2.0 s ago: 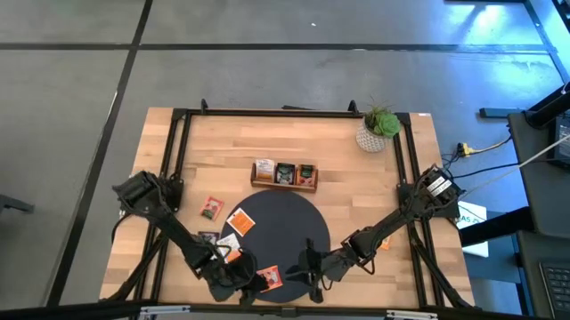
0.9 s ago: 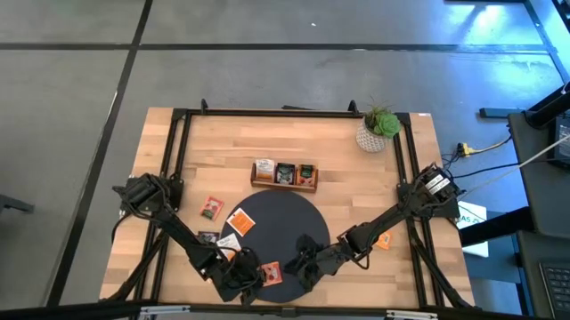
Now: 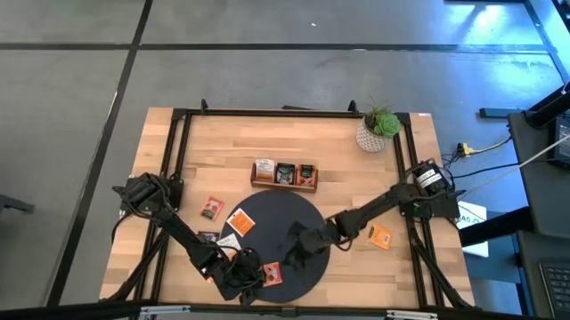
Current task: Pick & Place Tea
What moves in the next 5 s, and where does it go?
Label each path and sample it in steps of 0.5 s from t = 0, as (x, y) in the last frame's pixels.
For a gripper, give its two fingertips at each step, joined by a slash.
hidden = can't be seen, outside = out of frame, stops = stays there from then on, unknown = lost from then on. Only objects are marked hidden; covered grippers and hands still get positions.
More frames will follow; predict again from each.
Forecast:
red tea packet: (270, 275) (270, 275) (269, 276) (270, 276) (273, 255) (284, 217) (284, 188) (277, 177) (273, 179) (276, 184) (283, 189)
robot's left gripper: (260, 282)/(261, 286) (260, 282)/(261, 285) (260, 282)/(261, 286) (261, 283)/(262, 287) (265, 266)/(265, 270) (272, 226)/(272, 231) (277, 191)/(278, 197) (279, 179)/(280, 185) (273, 180)/(274, 185) (277, 181)/(278, 183) (280, 199)/(279, 200)
robot's right gripper: (283, 266)/(287, 257) (281, 267)/(285, 261) (273, 274)/(277, 267) (275, 271)/(275, 271) (275, 256)/(275, 256) (307, 208)/(307, 207) (298, 186)/(298, 185) (283, 175)/(283, 174) (282, 175)/(282, 174) (284, 194)/(285, 185) (303, 193)/(306, 175)

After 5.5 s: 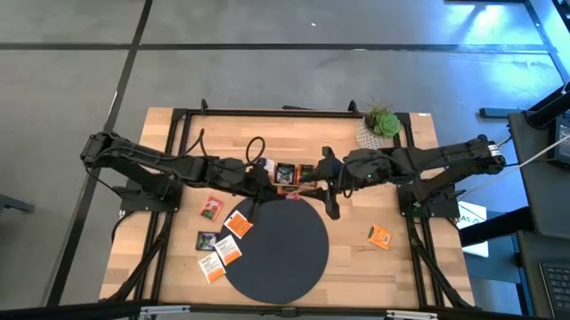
red tea packet: (289, 195) (289, 194) (292, 190) (302, 178) (306, 178) stops
robot's left gripper: (286, 196)/(286, 197) (287, 194)/(287, 195) (286, 194)/(286, 197) (266, 188)/(265, 194) (261, 189)/(260, 196) (262, 187)/(260, 194) (262, 187)/(260, 194) (262, 188)/(260, 194) (263, 189)/(261, 195) (281, 198)/(280, 204) (301, 207)/(300, 214)
robot's right gripper: (298, 193)/(299, 181) (294, 193)/(294, 185) (295, 189)/(295, 188) (304, 173)/(304, 173) (309, 171)/(309, 171) (309, 172)/(310, 171) (309, 175)/(309, 174) (310, 176)/(311, 170) (348, 215)/(351, 209) (373, 240)/(378, 234) (376, 236)/(380, 231)

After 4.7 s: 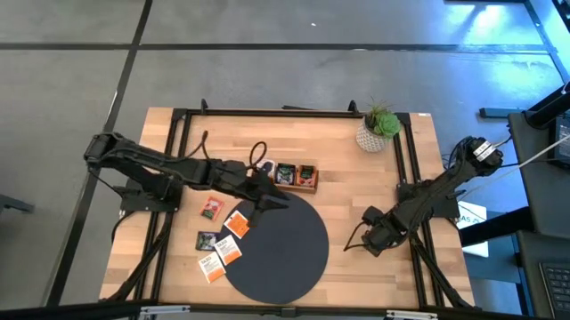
robot's left gripper: (290, 200)/(289, 206) (305, 216)/(304, 222) (324, 234)/(324, 240) (337, 231)/(337, 236) (332, 231)/(333, 236) (331, 232)/(332, 237) stops
robot's right gripper: (378, 237)/(383, 232) (361, 234)/(364, 228) (338, 226)/(341, 221) (349, 228)/(352, 223) (348, 228)/(351, 223) (349, 225)/(354, 222) (347, 228)/(352, 226) (345, 229)/(349, 227) (340, 231)/(344, 230) stops

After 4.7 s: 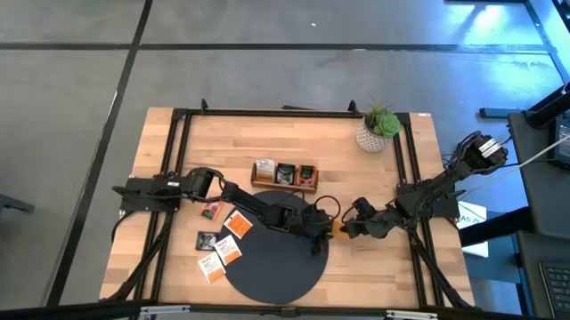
red and orange tea packet: (338, 228) (337, 228) (337, 226) (340, 222) (336, 220) (332, 218) (329, 216) (327, 213) (316, 216) (299, 222) (294, 213)
robot's left gripper: (330, 233)/(331, 238) (327, 221)/(328, 227) (322, 209)/(321, 218) (322, 217)/(320, 227) (323, 208)/(320, 214) (322, 210)/(319, 215) (321, 213)/(319, 215) (319, 213)/(319, 213) (311, 211)/(311, 211) (288, 217)/(288, 217) (290, 207)/(290, 207)
robot's right gripper: (340, 229)/(342, 229) (340, 230)/(341, 229) (339, 225)/(338, 225) (343, 225)/(342, 224) (339, 222)/(339, 222) (331, 221)/(331, 221) (330, 218)/(329, 218) (330, 218)/(329, 218) (338, 190)/(334, 184) (347, 174)/(345, 166) (318, 199)/(319, 189)

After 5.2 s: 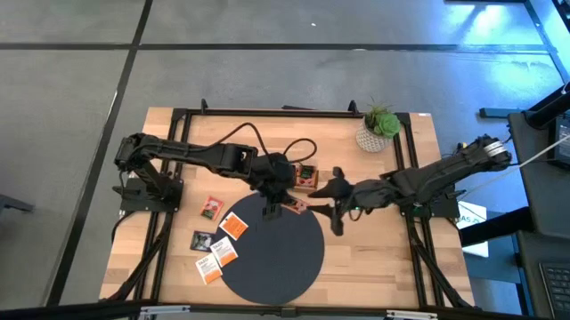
red and orange tea packet: (295, 204) (295, 204) (298, 204) (305, 192) (312, 180) (314, 173) (309, 174) stops
robot's left gripper: (291, 203)/(291, 203) (292, 202)/(292, 202) (292, 202)/(292, 202) (287, 201)/(287, 202) (276, 199)/(275, 200) (276, 195)/(276, 196) (276, 195)/(276, 196) (276, 196)/(275, 196) (276, 196)/(275, 196) (275, 196)/(275, 197) (260, 201)/(260, 202)
robot's right gripper: (308, 208)/(309, 197) (295, 205)/(297, 196) (293, 202)/(294, 202) (296, 194)/(296, 194) (315, 174)/(315, 174) (311, 166)/(311, 166) (305, 166)/(305, 166) (305, 167)/(305, 166) (307, 162)/(310, 158) (301, 193)/(302, 188) (299, 181)/(302, 175)

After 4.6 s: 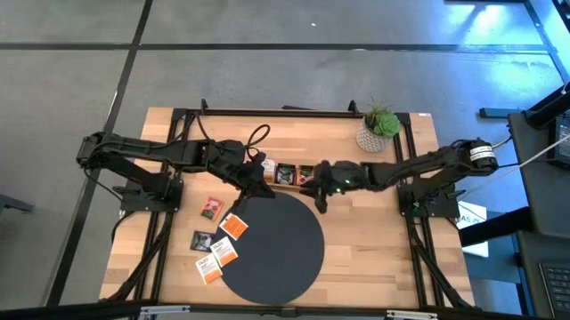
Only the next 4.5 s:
robot's left gripper: (275, 196)/(275, 197) (251, 203)/(251, 204) (231, 209)/(231, 210) (232, 225)/(232, 226) (233, 213)/(234, 214) (229, 222)/(229, 222) (228, 223)/(229, 223) (231, 217)/(231, 218) (231, 220)/(232, 221) (230, 216)/(236, 219)
robot's right gripper: (299, 191)/(300, 186) (298, 180)/(300, 175) (293, 184)/(296, 178) (293, 184)/(296, 179) (277, 202)/(278, 196) (250, 218)/(251, 212) (244, 227)/(246, 221) (248, 228)/(248, 222) stops

